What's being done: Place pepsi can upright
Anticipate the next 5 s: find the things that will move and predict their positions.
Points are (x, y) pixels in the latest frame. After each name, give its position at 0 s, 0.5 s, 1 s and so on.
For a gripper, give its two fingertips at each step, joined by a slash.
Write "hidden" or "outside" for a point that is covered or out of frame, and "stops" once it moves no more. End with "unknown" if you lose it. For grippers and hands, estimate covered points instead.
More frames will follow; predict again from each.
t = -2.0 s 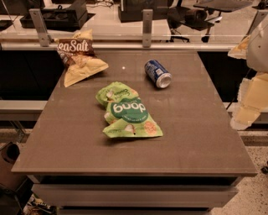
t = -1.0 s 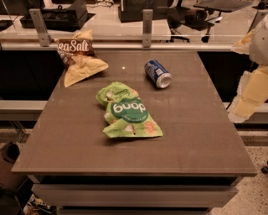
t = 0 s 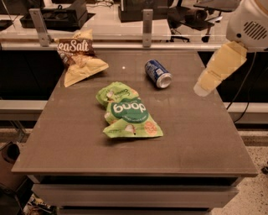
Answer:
robot gripper: (199, 92)/(234, 44) (178, 80)/(229, 40) (169, 73)/(224, 45) (164, 70)/(219, 51) (160, 70)/(214, 51) (150, 68)/(202, 47) (142, 65)/(191, 42) (139, 65)/(186, 48) (140, 68)/(184, 58) (140, 71)/(182, 64) (139, 72)/(181, 67)

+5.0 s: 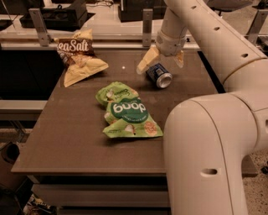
blue pepsi can: (158, 74) (158, 74) (158, 74) (158, 74) (157, 74) (156, 73) (155, 73) (160, 73) (165, 73) (171, 73) (178, 71)
robot gripper: (139, 72)/(181, 67) (138, 72)/(180, 67) (137, 73)/(179, 66) (138, 74)/(174, 68) (140, 74)/(170, 68) (141, 75)/(168, 68) (143, 75)/(165, 68) (148, 74)/(170, 69) (152, 74)/(176, 69) (157, 72)/(181, 68) (165, 68)/(187, 64)

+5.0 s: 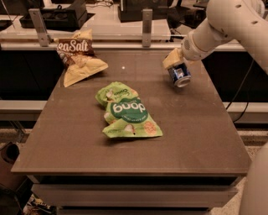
blue pepsi can: (178, 71) (183, 64) (188, 59) (191, 55) (192, 51) (193, 49) (192, 48) (189, 50) (187, 51) (182, 52) (178, 54)
robot gripper: (165, 68)/(187, 64) (170, 61)/(190, 58) (175, 55)/(192, 52) (177, 51)/(192, 48) (179, 47)/(193, 43) (180, 46)/(192, 41) (180, 46)/(191, 39) (177, 48)/(189, 40) (175, 50)/(186, 40) (170, 52)/(182, 41) (167, 55)/(179, 42)

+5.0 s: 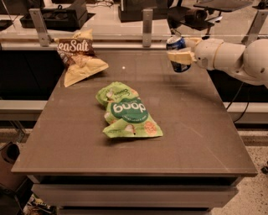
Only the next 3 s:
blue pepsi can: (178, 54) (175, 57) (173, 60) (173, 62) stops
robot gripper: (167, 55)/(179, 42) (165, 58)/(177, 46) (162, 60)/(176, 49) (163, 62)/(176, 51) stops

